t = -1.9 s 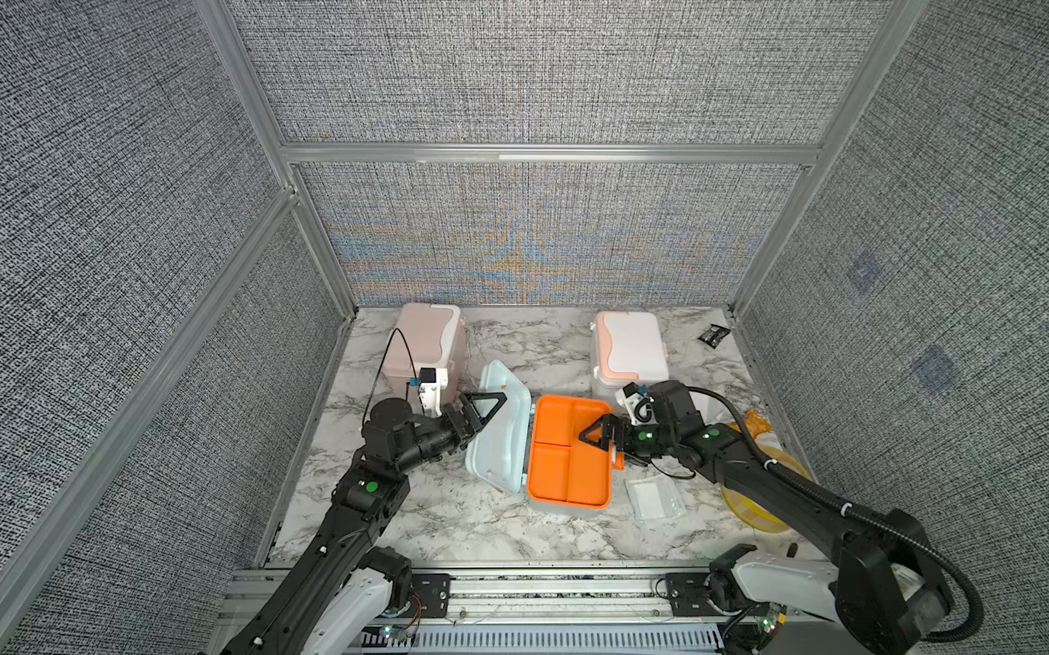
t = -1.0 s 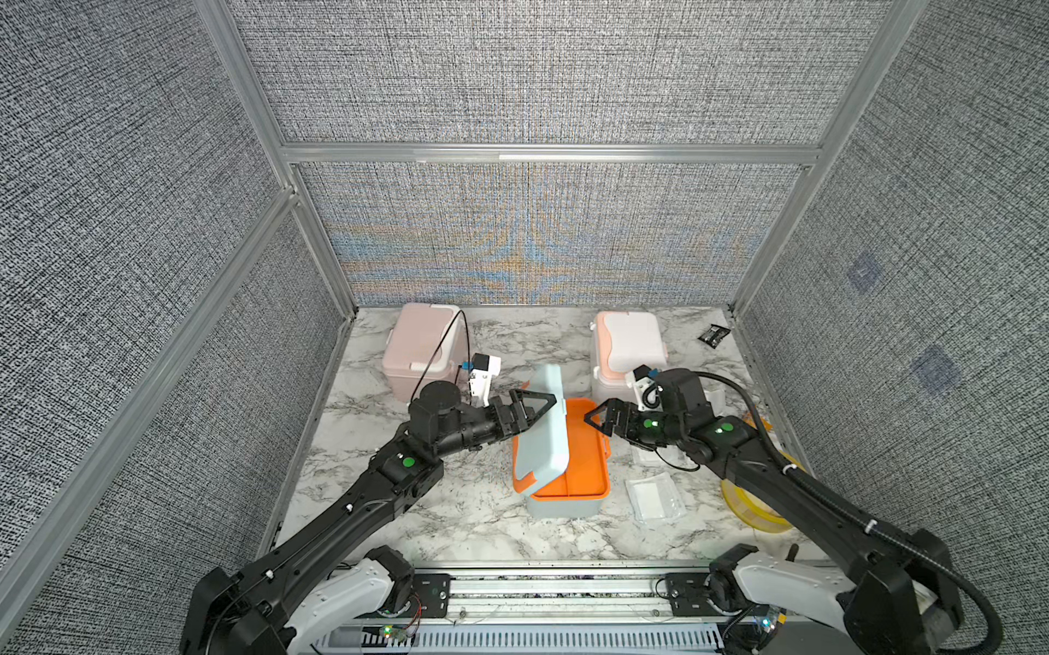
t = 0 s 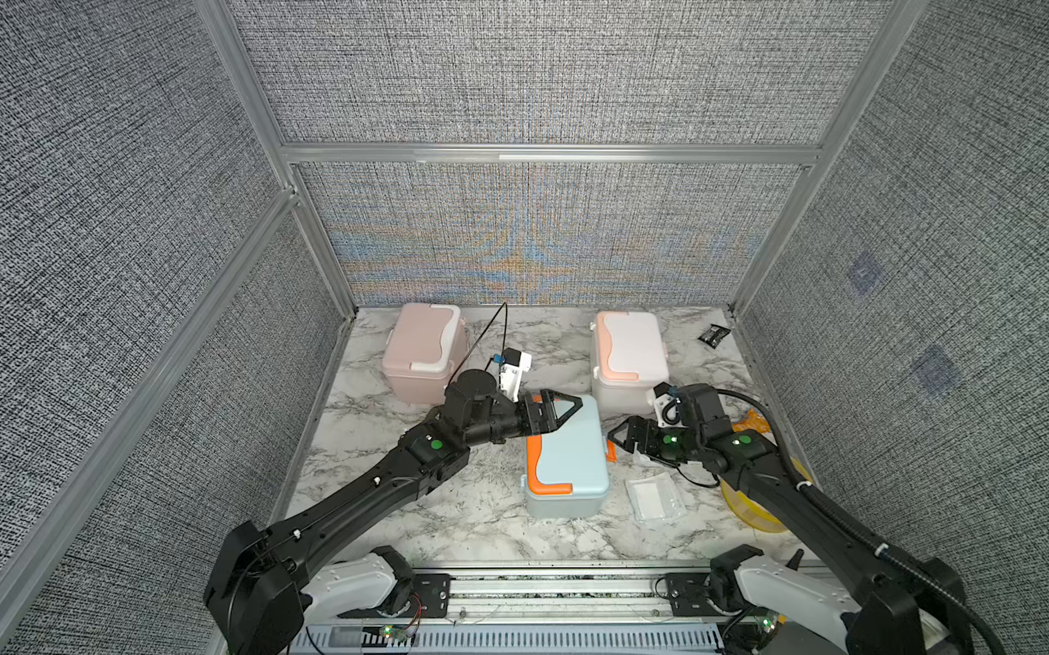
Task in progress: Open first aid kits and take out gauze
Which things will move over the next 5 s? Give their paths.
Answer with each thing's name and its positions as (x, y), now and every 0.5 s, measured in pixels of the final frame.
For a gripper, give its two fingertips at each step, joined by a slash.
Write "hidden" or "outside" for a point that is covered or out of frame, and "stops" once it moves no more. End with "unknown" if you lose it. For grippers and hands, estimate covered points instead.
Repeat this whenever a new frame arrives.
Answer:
light blue first aid kit with orange handle: (567, 457) (567, 457) (545, 458) (543, 458) (543, 458) (543, 458) (534, 460) (534, 460) (531, 461) (527, 462) (522, 462)
robot's left gripper: (554, 409)/(580, 403) (533, 415)/(566, 415) (518, 423)/(553, 424) (540, 417)/(576, 419) (561, 421)/(599, 426) (544, 426)/(583, 434) stops
robot's right gripper: (608, 436)/(636, 447) (585, 451)/(615, 456) (561, 452)/(595, 453) (608, 446)/(645, 451) (603, 438)/(623, 450) (569, 437)/(580, 449) (566, 436)/(575, 446) (571, 437)/(582, 449) (562, 436)/(566, 452) stops

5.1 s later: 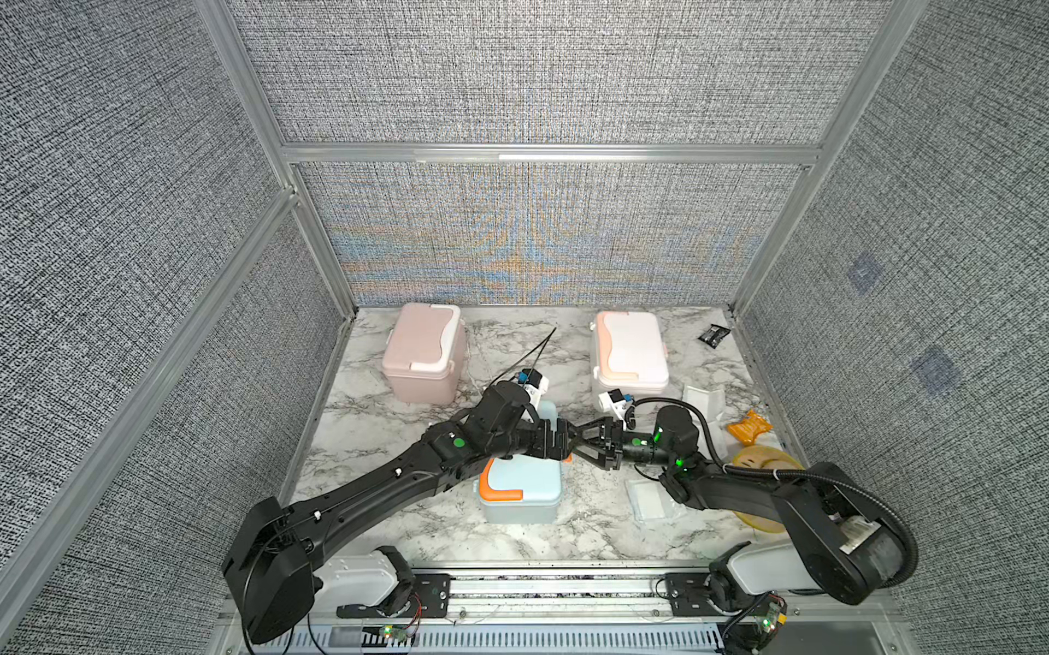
light blue first aid kit with orange handle: (521, 462) (521, 462) (521, 462) (517, 462) (516, 462) (518, 459) (519, 456) (521, 453) (527, 426) (535, 394) (543, 375)
robot's left gripper: (543, 430)/(581, 435) (532, 431)/(571, 437) (476, 431)/(519, 434) (478, 442)/(521, 445) (480, 440)/(523, 441) (478, 451)/(519, 452) (466, 475)/(504, 474) (478, 458)/(516, 454) (496, 406)/(536, 405) (505, 358)/(544, 355) (514, 353)/(550, 347)
robot's right gripper: (567, 434)/(568, 447) (566, 440)/(570, 454) (567, 446)/(571, 455) (561, 452)/(565, 461) (560, 453)/(566, 462) (577, 446)/(594, 449) (553, 523)/(581, 493) (538, 511)/(574, 483) (544, 457)/(581, 447) (524, 421)/(559, 419) (535, 401)/(568, 404)

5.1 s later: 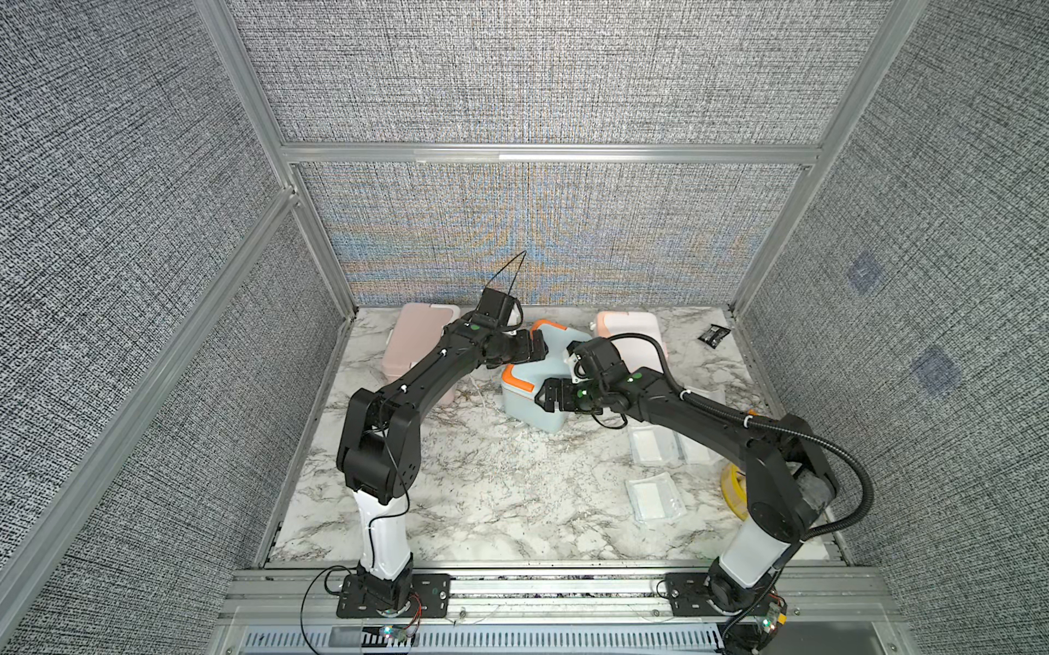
pink first aid kit with white handle: (426, 352) (426, 352) (426, 352) (426, 352) (425, 353) (424, 357) (424, 374) (442, 404) (458, 416) (457, 416) (477, 425)
robot's left gripper: (512, 356)/(548, 349) (505, 374)/(540, 365) (487, 349)/(523, 340) (408, 299)/(446, 288) (387, 311)/(424, 301) (394, 315)/(429, 305) (392, 340)/(426, 325) (399, 390)/(435, 371) (405, 418)/(443, 399) (389, 368)/(427, 348) (425, 406)/(452, 383)
robot's right gripper: (537, 399)/(570, 401) (538, 378)/(568, 384) (548, 356)/(578, 361) (555, 384)/(580, 384) (558, 401)/(584, 400) (557, 406)/(582, 403) (563, 411)/(588, 407) (564, 426)/(589, 423) (567, 427)/(594, 425) (563, 464)/(592, 459) (554, 473)/(583, 466)

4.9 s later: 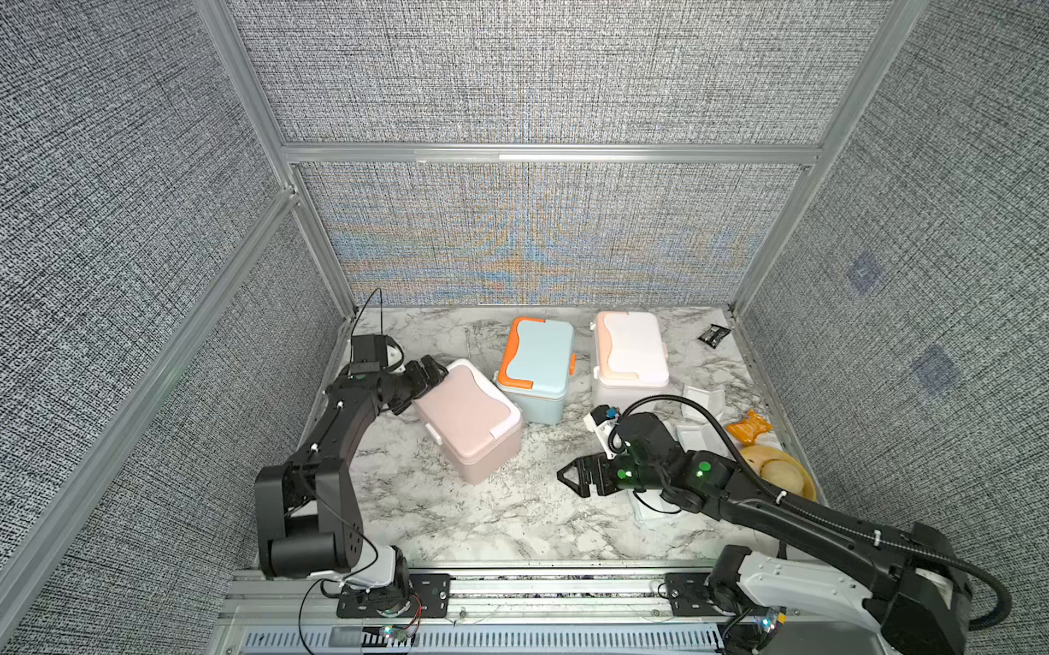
pink first aid kit with white handle: (469, 419) (501, 440) (510, 445) (507, 447) (517, 452) (521, 454) (524, 458) (521, 466) stops
robot's left gripper: (418, 394)/(447, 372) (447, 418)/(474, 399) (444, 410)/(475, 395) (459, 426)/(489, 414) (466, 457)/(494, 448) (455, 430)/(491, 422) (489, 417)/(522, 413) (482, 457)/(515, 452) (468, 451)/(504, 448) (489, 438)/(529, 441) (471, 443)/(517, 452)
robot's right gripper: (558, 476)/(587, 468) (552, 463)/(578, 460) (554, 456)/(579, 454) (542, 452)/(558, 452) (547, 422)/(568, 424) (570, 465)/(596, 460) (547, 481)/(573, 476) (528, 455)/(556, 453) (552, 454)/(578, 455) (566, 458)/(582, 468) (549, 455)/(558, 469)

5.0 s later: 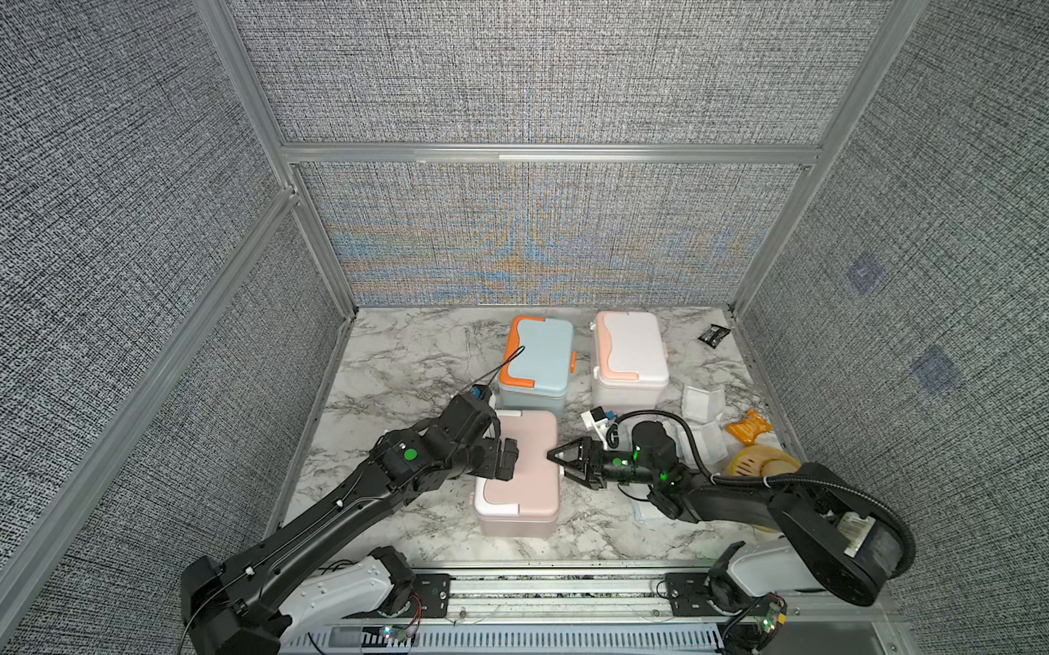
robot's right gripper: (548, 456)/(557, 469) (549, 456)/(553, 465) (556, 463)/(561, 470) (565, 461)/(572, 470) (557, 461)/(570, 469) (577, 479)/(595, 486) (581, 473)/(595, 478) (554, 466)/(566, 470) (548, 464)/(560, 468) (549, 456)/(560, 461) (538, 444)/(547, 449)

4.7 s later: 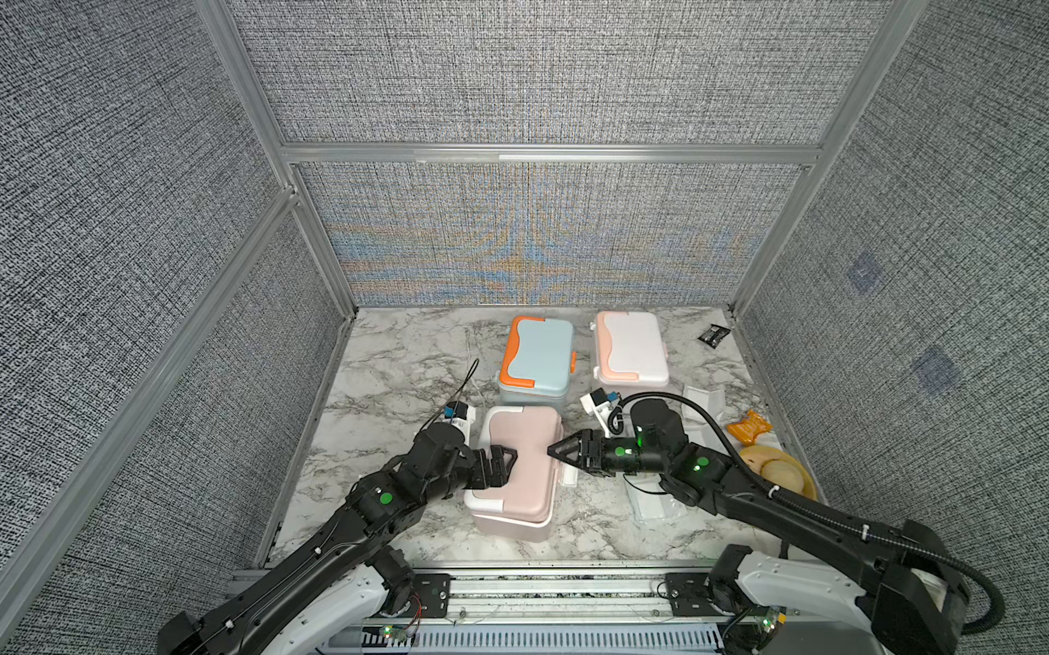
pink first aid kit with white handle: (515, 472) (511, 468) (508, 465) (505, 463) (499, 463) (493, 463) (491, 461) stops
robot's left gripper: (476, 456)/(515, 455) (474, 452)/(508, 446) (451, 430)/(486, 420) (426, 402)/(463, 392) (407, 408)/(448, 400) (404, 411)/(447, 404) (408, 418)/(450, 410) (402, 443)/(446, 432) (417, 451)/(456, 441) (386, 445)/(434, 437) (397, 437)/(443, 432)
robot's right gripper: (547, 452)/(557, 457) (535, 438)/(544, 444) (515, 422)/(523, 427) (465, 404)/(474, 408) (451, 412)/(465, 416) (422, 412)/(444, 416) (468, 418)/(491, 415) (525, 427)/(559, 425) (557, 421)/(585, 426) (534, 418)/(555, 418) (519, 427)/(534, 427)

